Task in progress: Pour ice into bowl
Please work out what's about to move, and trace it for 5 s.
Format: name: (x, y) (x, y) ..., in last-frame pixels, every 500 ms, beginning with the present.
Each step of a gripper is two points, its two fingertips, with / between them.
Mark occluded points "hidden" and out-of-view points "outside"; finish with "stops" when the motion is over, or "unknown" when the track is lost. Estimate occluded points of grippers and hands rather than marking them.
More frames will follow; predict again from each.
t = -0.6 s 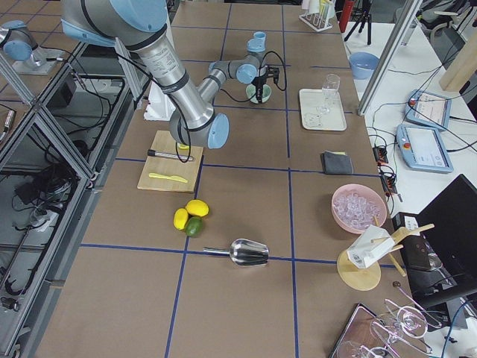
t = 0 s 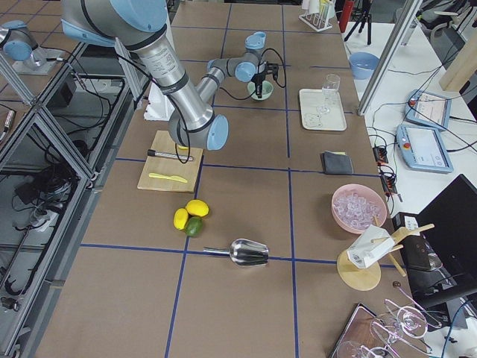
light green bowl: (260, 90) (262, 110) (263, 130) (263, 148) (258, 163) (253, 177) (251, 181) stops
robot's right gripper: (260, 97)/(260, 97) (267, 93)/(267, 93) (274, 122)/(274, 123) (264, 160)/(264, 161) (257, 189)/(257, 190) (255, 195)/(255, 196) (259, 191)/(263, 205) (265, 208)/(272, 230) (259, 234)/(266, 259) (244, 251)/(246, 279) (244, 254)/(246, 282)

